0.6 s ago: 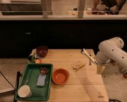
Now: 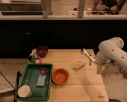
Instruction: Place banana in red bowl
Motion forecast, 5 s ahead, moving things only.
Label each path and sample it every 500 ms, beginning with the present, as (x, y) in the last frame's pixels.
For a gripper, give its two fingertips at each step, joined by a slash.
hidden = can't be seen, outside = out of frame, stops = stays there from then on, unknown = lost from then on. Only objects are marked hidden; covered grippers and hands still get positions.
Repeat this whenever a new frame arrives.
robot's right gripper: (99, 74)/(95, 60) (99, 74)/(95, 60) (98, 74)/(95, 60) (95, 73)/(92, 59) (93, 72)/(90, 59) (90, 71)/(89, 58) (88, 71)/(87, 59) (85, 71)/(85, 60) (84, 72)/(84, 61) (84, 73)/(84, 62) (84, 70)/(84, 65)

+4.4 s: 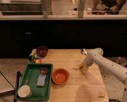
yellow banana peel: (79, 67) (80, 67) (81, 67) (81, 67) (82, 67) (83, 67) (84, 67) (84, 67) (85, 68) (86, 68) (87, 68)
robot's right gripper: (84, 73)/(84, 62) (84, 71)/(84, 64) (84, 68)/(84, 67) (84, 67)/(84, 67) (85, 65)/(85, 64) (86, 64)/(85, 64) (86, 64)/(86, 63) (87, 66)/(86, 60) (86, 67)/(85, 57) (85, 67)/(84, 57) (86, 68)/(85, 57)

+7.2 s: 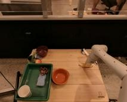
yellow banana peel: (86, 65) (84, 64) (82, 64) (81, 63) (79, 62) (77, 61) (76, 61) (74, 62) (73, 63) (71, 64) (70, 65)
robot's right gripper: (86, 67)/(86, 64) (86, 66)/(86, 66) (86, 64)/(86, 64) (84, 61)/(84, 60) (82, 60)/(82, 60) (79, 61)/(79, 60) (76, 62)/(76, 61) (72, 64)/(72, 63) (71, 66)/(71, 65) (70, 67)/(69, 67) (69, 68)/(68, 68)

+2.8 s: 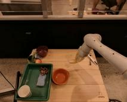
yellow banana peel: (76, 61) (75, 62) (73, 63) (72, 64) (70, 65) (69, 66) (67, 67) (66, 68) (64, 69) (63, 70) (61, 71)
robot's right gripper: (77, 61)/(76, 60) (74, 63)/(74, 62) (72, 65)/(71, 65) (70, 67)/(70, 66) (69, 68)/(69, 67) (68, 69)/(68, 68) (67, 69)/(67, 68) (66, 69)/(65, 68) (65, 69)/(65, 68) (65, 69)/(64, 68) (62, 70)/(62, 70)

